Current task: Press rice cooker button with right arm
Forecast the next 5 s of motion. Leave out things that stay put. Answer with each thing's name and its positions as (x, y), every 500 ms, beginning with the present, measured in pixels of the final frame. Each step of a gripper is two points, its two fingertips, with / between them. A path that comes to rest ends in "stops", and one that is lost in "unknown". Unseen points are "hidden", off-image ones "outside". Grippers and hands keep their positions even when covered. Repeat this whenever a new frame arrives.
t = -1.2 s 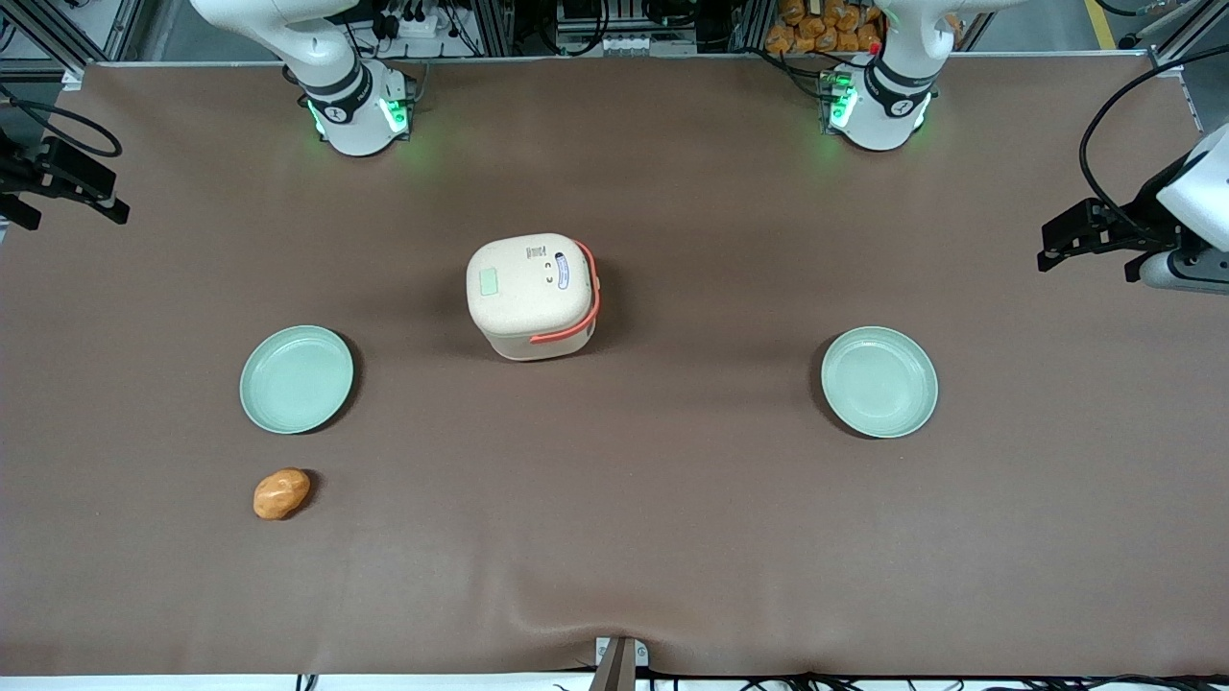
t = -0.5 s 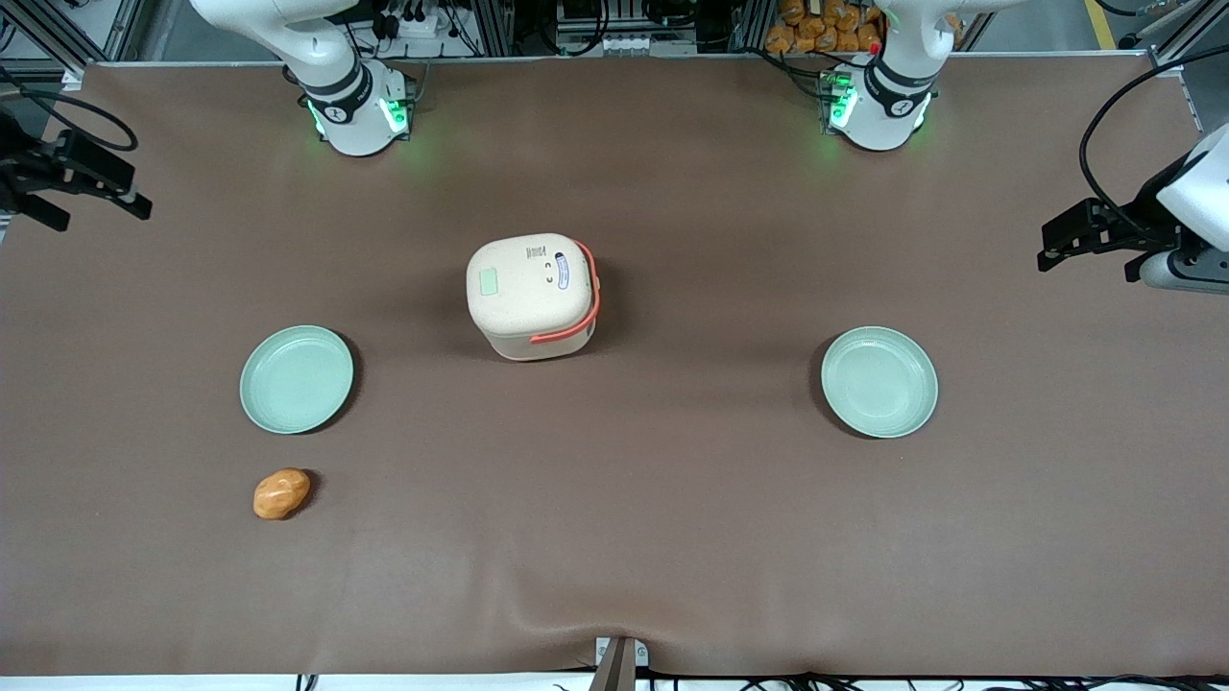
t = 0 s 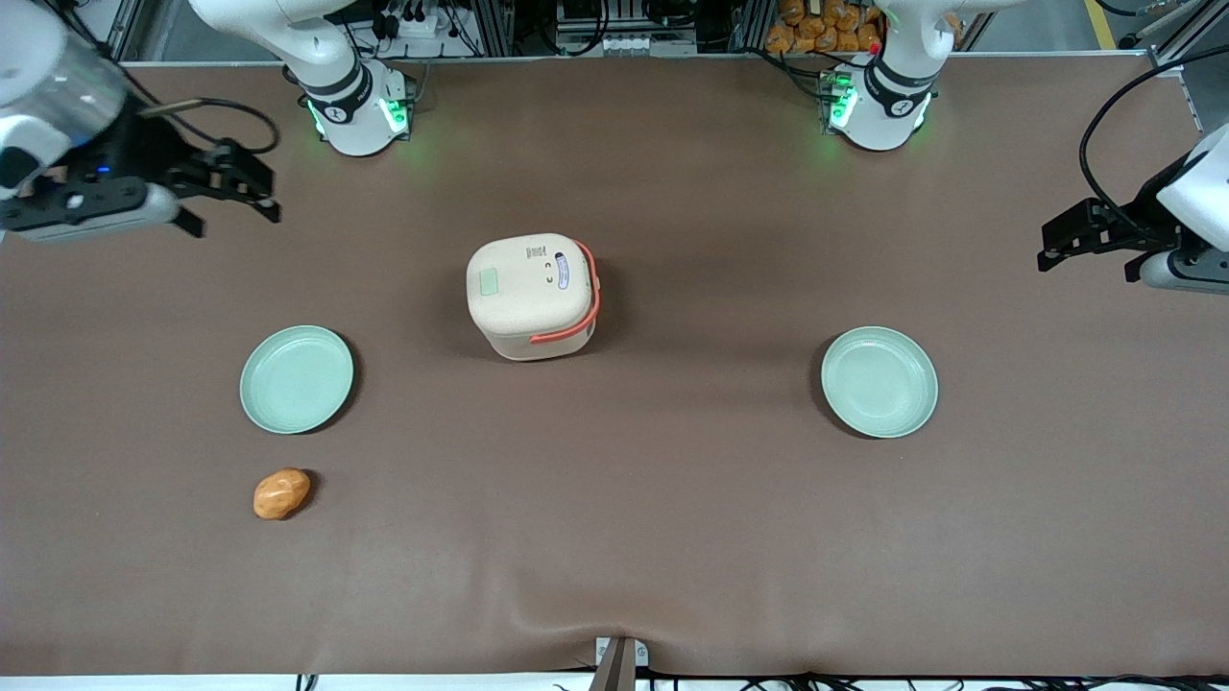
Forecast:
gripper: (203, 230)/(275, 215) (331, 231)/(345, 228) (437, 246)/(437, 246) (459, 263)/(460, 263) (475, 277)/(475, 276) (485, 280)/(486, 280) stops

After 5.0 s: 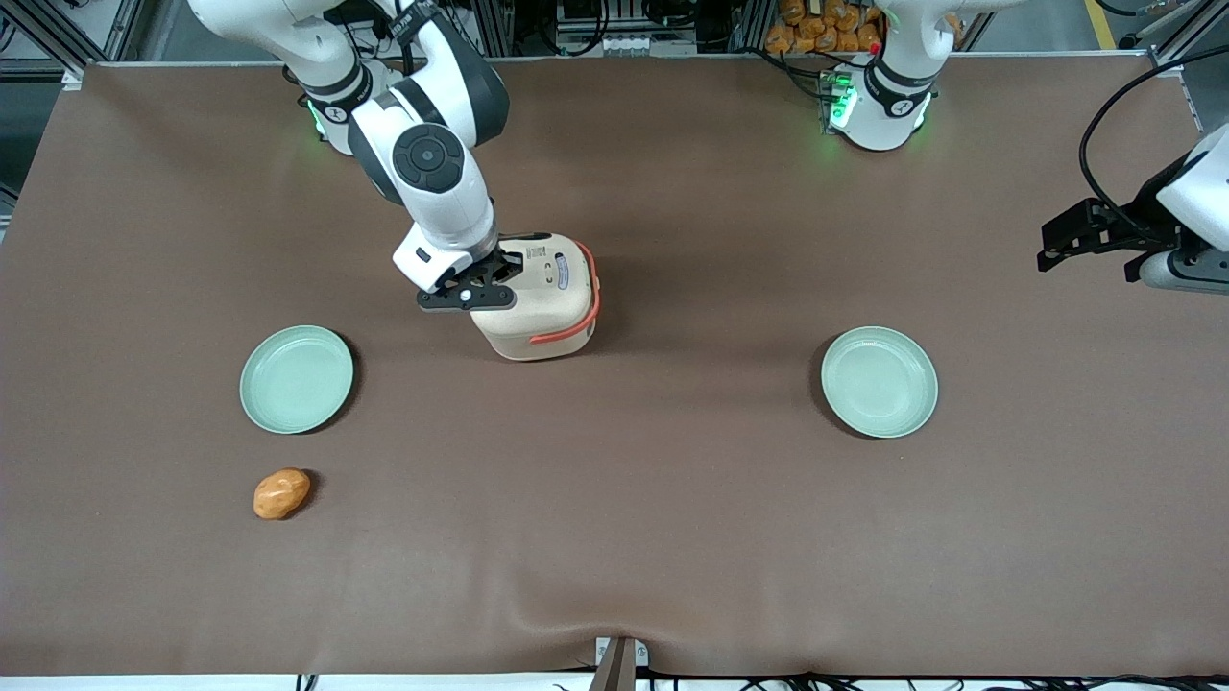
gripper: (487, 286)/(488, 286) (466, 275)/(467, 275) (328, 267)/(352, 265) (81, 219)/(164, 216) (53, 223)/(138, 217) (45, 233)/(129, 224) (57, 237)/(140, 226) stops

